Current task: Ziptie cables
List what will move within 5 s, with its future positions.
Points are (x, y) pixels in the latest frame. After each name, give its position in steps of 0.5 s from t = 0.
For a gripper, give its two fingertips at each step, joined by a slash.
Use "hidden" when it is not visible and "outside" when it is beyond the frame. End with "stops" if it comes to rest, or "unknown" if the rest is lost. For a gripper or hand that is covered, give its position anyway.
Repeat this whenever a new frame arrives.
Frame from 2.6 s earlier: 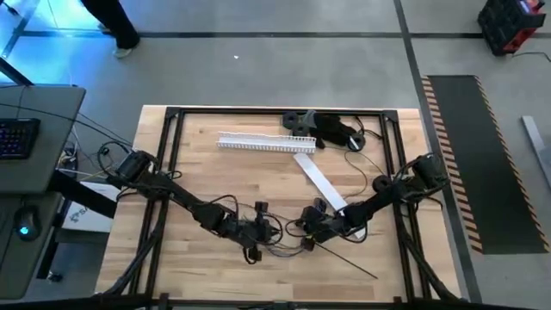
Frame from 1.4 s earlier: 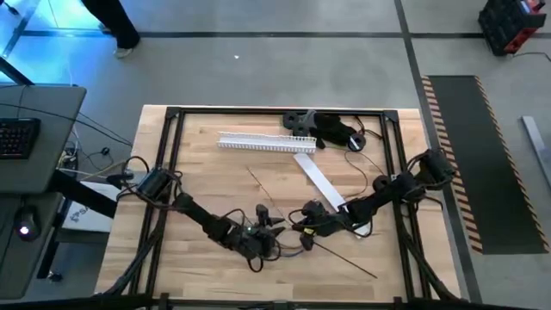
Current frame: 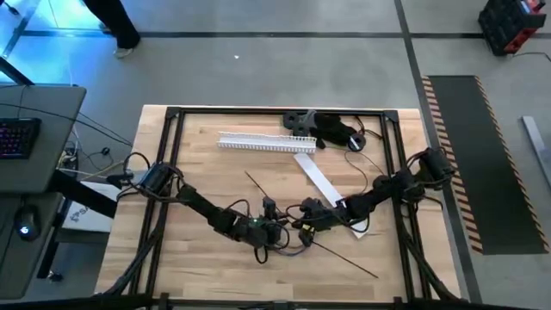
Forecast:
black zip tie: (270, 198) (267, 203) (264, 208) (263, 220) (266, 229) (268, 233) (268, 233) (268, 233) (268, 233) (295, 243) (322, 279)
left gripper: (286, 214)/(289, 222) (287, 216)/(289, 221) (287, 218)/(288, 220) (286, 224)/(287, 226) (288, 232)/(288, 234) (289, 237)/(289, 238) (290, 237)/(290, 239) (290, 238)/(290, 239) (290, 235)/(289, 239) (287, 223)/(285, 237) (274, 245)/(270, 258)
right gripper: (291, 222)/(291, 225) (290, 223)/(290, 226) (289, 224)/(289, 226) (288, 224)/(288, 229) (313, 242)/(308, 254) (291, 236)/(295, 246) (291, 237)/(294, 244) (292, 238)/(294, 242) (292, 239)/(293, 242) (309, 249)/(310, 251) (354, 280)/(355, 282)

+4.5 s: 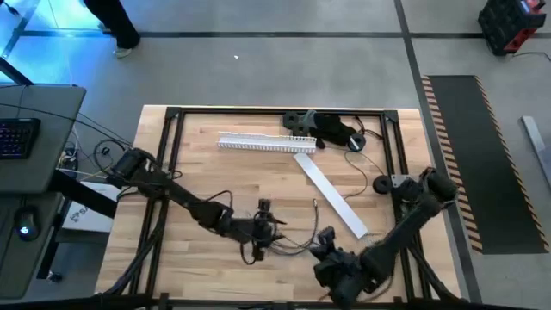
black zip tie: (295, 243) (322, 279) (329, 285) (327, 289) (320, 290) (313, 286) (306, 282) (295, 274) (293, 273) stops
black zip tie: (343, 258) (343, 258) (343, 258) (340, 263) (340, 263) (347, 258) (353, 254) (353, 254) (348, 257) (344, 260) (344, 261)
left gripper: (287, 223)/(285, 237) (274, 245)/(270, 258) (269, 238)/(264, 251) (267, 238)/(262, 248) (265, 237)/(263, 242) (269, 239)/(266, 243) (272, 241)/(270, 245) (272, 241)/(270, 245) (269, 242)/(267, 246) stops
right gripper: (309, 249)/(310, 251) (354, 280)/(355, 282) (359, 287)/(360, 289) (356, 292)/(357, 294) (351, 293)/(352, 295) (341, 292)/(342, 294) (331, 291)/(331, 294) (313, 287)/(314, 289) (308, 291)/(309, 294) (305, 297)/(307, 300) (302, 302)/(304, 305)

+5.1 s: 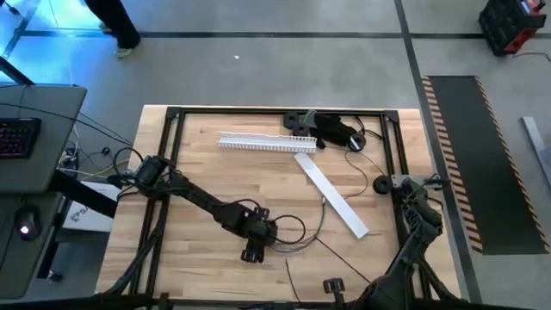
black zip tie: (290, 277) (287, 277) (284, 277) (280, 274) (287, 267) (277, 269) (279, 263) (279, 263) (285, 268) (289, 276) (285, 276)
black zip tie: (344, 261) (348, 258) (351, 256) (352, 254) (350, 256) (350, 255) (346, 257) (340, 261) (341, 261) (350, 254) (353, 252)
left gripper: (267, 244)/(265, 247) (270, 244)/(268, 247) (273, 244)/(271, 248) (274, 245)/(272, 248) (273, 245)/(271, 248) (270, 246)/(269, 250) (263, 247)/(262, 251) (263, 243)/(262, 246) (263, 243)/(261, 246) (272, 251)/(269, 255) (273, 257)/(270, 263)
right gripper: (301, 303)/(303, 306) (302, 297)/(304, 300) (303, 291)/(304, 294) (301, 283)/(302, 286) (307, 282)/(307, 284) (293, 276)/(294, 279) (294, 272)/(294, 275) (302, 280)/(303, 282) (311, 286)/(312, 288) (313, 294)/(313, 296) (310, 281)/(311, 284)

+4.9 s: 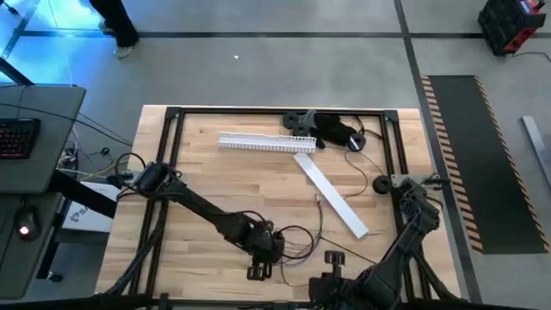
black zip tie: (285, 278) (288, 268) (286, 267) (284, 270) (278, 277) (272, 262) (271, 248) (270, 238) (272, 239) stops
left gripper: (273, 258)/(270, 263) (272, 252)/(270, 263) (266, 243)/(264, 257) (264, 245)/(262, 259) (266, 263)/(259, 275) (270, 255)/(266, 264) (266, 244)/(265, 255) (264, 235)/(265, 247) (267, 234)/(266, 246) stops
right gripper: (310, 283)/(311, 286) (313, 273)/(313, 276) (312, 274)/(313, 276) (310, 277)/(311, 280) (300, 283)/(301, 286) (282, 270)/(284, 273) (281, 261)/(283, 263) (281, 254)/(282, 256) stops

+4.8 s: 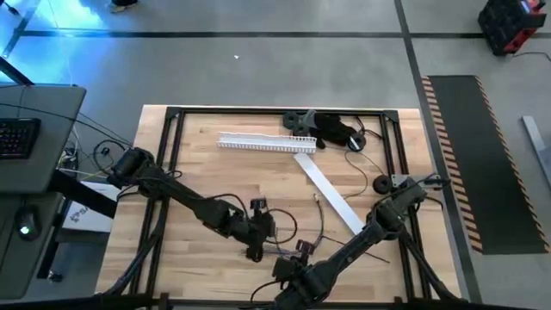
black zip tie: (276, 241) (274, 236) (273, 235) (274, 237) (272, 234) (270, 231) (271, 229) (273, 228) (275, 226) stops
left gripper: (272, 232)/(269, 245) (269, 236)/(264, 248) (272, 237)/(266, 249) (280, 234)/(275, 246) (276, 240)/(271, 251) (272, 246)/(268, 256) (273, 250)/(270, 258) (275, 253)/(273, 260) (278, 256)/(277, 261) stops
right gripper: (281, 257)/(282, 257) (281, 257)/(282, 257) (281, 257)/(282, 258) (280, 258)/(282, 258) (279, 258)/(281, 259) (277, 258)/(279, 259) (276, 259)/(278, 260) (274, 260)/(277, 261) (274, 260)/(278, 262) (281, 258)/(285, 263) (288, 256)/(293, 264)

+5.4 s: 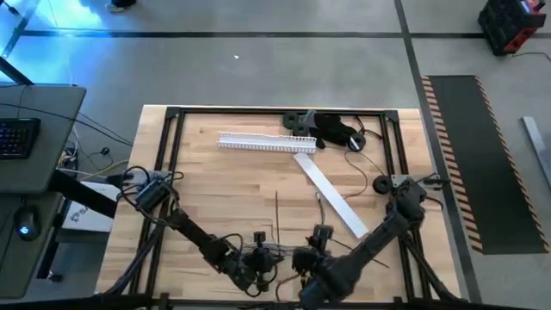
right gripper: (294, 254)/(299, 265) (289, 231)/(294, 242) (284, 212)/(290, 223) (281, 210)/(286, 219) (278, 209)/(282, 216) (276, 209)/(279, 213) (278, 214)/(281, 217) (280, 218)/(282, 221) (280, 209)/(279, 215) (278, 199)/(276, 208) (277, 215)/(280, 219)

